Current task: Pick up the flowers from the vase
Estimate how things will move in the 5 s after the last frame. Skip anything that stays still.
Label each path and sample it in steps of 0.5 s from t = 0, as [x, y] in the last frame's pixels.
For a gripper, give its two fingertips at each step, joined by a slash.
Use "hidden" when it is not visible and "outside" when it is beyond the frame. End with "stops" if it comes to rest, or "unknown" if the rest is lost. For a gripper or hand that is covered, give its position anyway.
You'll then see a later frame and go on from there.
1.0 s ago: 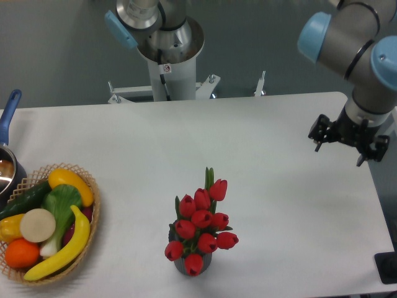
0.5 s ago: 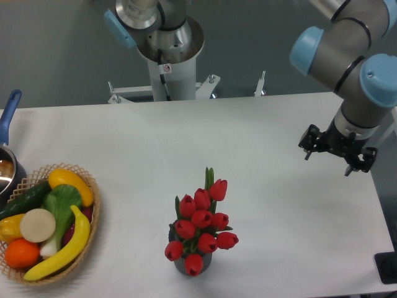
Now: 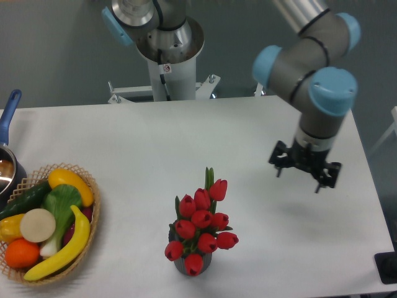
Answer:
red tulip bouquet: [200, 227] [200, 227] [200, 227] [200, 228] [197, 231] [196, 231] [189, 230] [184, 221] [183, 197] [188, 180] [193, 157]
gripper: [316, 190]/[281, 176] [260, 183]/[226, 167] [242, 215]/[207, 191] [238, 234]/[205, 206] [230, 246]/[198, 214] [209, 247]/[183, 218] [191, 229]/[191, 229] [186, 221]/[186, 221] [182, 201]/[182, 201] [189, 187]/[189, 187] [198, 172]/[198, 172]

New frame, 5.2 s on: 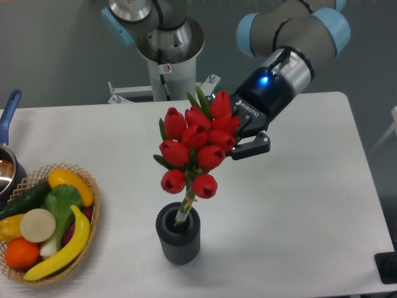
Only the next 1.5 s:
red tulip bouquet: [195, 147] [243, 131] [300, 162] [304, 187]
gripper: [197, 161]/[197, 161] [247, 143]/[247, 143] [307, 157]/[307, 157] [307, 180]/[307, 180]

